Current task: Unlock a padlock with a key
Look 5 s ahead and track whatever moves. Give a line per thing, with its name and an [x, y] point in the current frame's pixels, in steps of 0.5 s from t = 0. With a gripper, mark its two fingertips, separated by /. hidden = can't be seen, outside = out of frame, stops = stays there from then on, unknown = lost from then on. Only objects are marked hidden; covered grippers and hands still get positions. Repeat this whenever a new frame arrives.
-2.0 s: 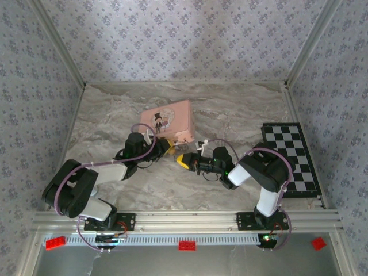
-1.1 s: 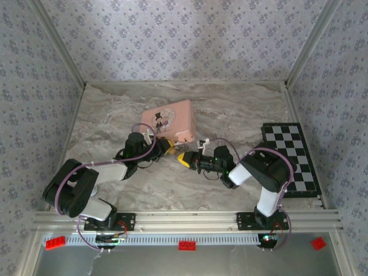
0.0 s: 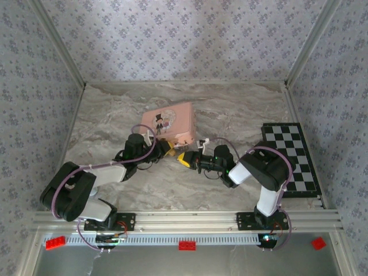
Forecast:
robot's right gripper: [178, 156]/[178, 156] [179, 156]/[179, 156] [182, 152]/[182, 152] [186, 157]/[186, 159] [182, 156]/[183, 160] [181, 155]/[181, 157] [181, 157]/[181, 157] [183, 155]/[183, 155] [188, 156]/[190, 160] [184, 165]/[190, 160] [181, 175]/[185, 168]

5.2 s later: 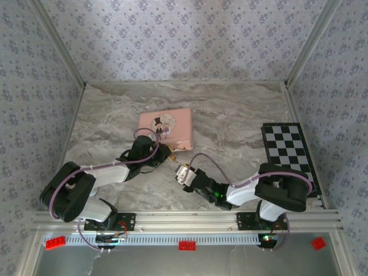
small metal key: [177, 162] [177, 163] [177, 163] hidden hidden hidden [183, 160] [193, 160] hidden hidden hidden
robot's left gripper: [172, 150]/[173, 150] [173, 151]/[173, 151] [173, 152]/[173, 151] [173, 151]/[174, 151] [173, 150]/[174, 150] [173, 155]/[179, 148] [165, 157]/[172, 148] [136, 150]/[147, 140] [132, 153]/[145, 145] [136, 145]/[148, 137] [141, 144]/[153, 137]
robot's right gripper: [178, 172]/[182, 166] [176, 166]/[179, 162] [176, 164]/[178, 161] [176, 162]/[178, 160] [178, 160]/[178, 160] [179, 161]/[179, 161] [182, 160]/[182, 160] [193, 157]/[193, 157] [200, 155]/[200, 155] [193, 160]/[193, 160] [190, 161]/[193, 160]

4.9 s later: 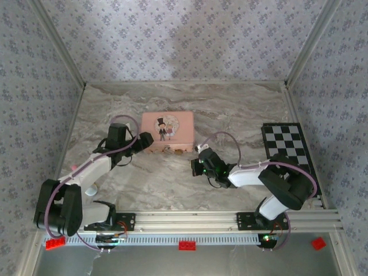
pink tin box: [167, 132] [170, 131] [173, 127] [172, 126] [171, 125] [171, 124] [174, 121] [176, 118] [177, 117] stops
brass padlock: [175, 151] [178, 150] [179, 149] [179, 149] [179, 148] [178, 147] [182, 143] [185, 139] [187, 135] [190, 133] [188, 132]
robot's left gripper: [140, 144]/[152, 137] [145, 145]/[156, 138] [150, 143]/[162, 137] [151, 143]/[162, 137] [151, 143]/[162, 136] [152, 142]/[164, 136] [161, 145]/[172, 139] [165, 140]/[177, 133] [156, 133]/[168, 125] [158, 130]/[170, 123] [158, 129]/[170, 122]
robot's right gripper: [192, 161]/[192, 160] [186, 159]/[191, 156] [182, 150]/[190, 143] [181, 150]/[187, 144] [179, 148]/[183, 145] [178, 147]/[183, 145] [180, 146]/[185, 147] [182, 142]/[186, 144] [184, 137]/[188, 140] [189, 133]/[192, 136] [186, 131]/[191, 133]

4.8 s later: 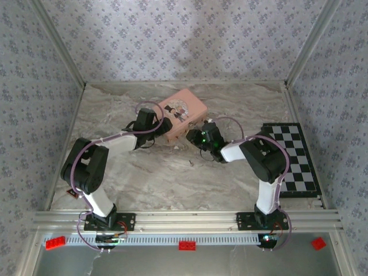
brass padlock: [190, 132] [186, 133] [185, 133] [185, 133] [185, 133] [188, 133] [191, 128] [198, 128] [203, 146] [205, 149] [206, 153]
robot's left gripper: [158, 129]/[170, 122] [158, 129]/[170, 123] [158, 129]/[170, 123] [158, 130]/[169, 123] [158, 130]/[169, 123] [158, 130]/[169, 123] [158, 130]/[169, 123] [157, 130]/[169, 123] [146, 138]/[160, 132] [111, 148]/[128, 141] [107, 155]/[124, 147]
robot's right gripper: [188, 132]/[191, 135] [187, 131]/[192, 133] [187, 131]/[191, 133] [183, 132]/[187, 133] [183, 133]/[186, 134] [188, 134]/[189, 134] [191, 129]/[191, 129] [199, 127]/[199, 127] [203, 144]/[204, 144] [205, 153]/[207, 153] [211, 150]/[219, 151]

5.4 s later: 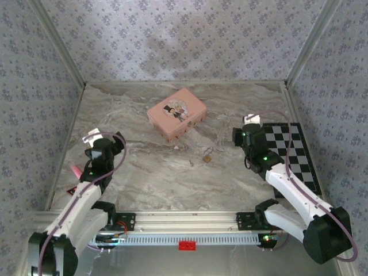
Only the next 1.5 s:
robot's left gripper: [96, 143]/[115, 133] [103, 136]/[124, 134] [106, 132]/[126, 131] [105, 132]/[124, 130]
robot's right gripper: [238, 127]/[248, 128] [256, 136]/[271, 139] [253, 128]/[269, 130] [251, 128]/[271, 131]

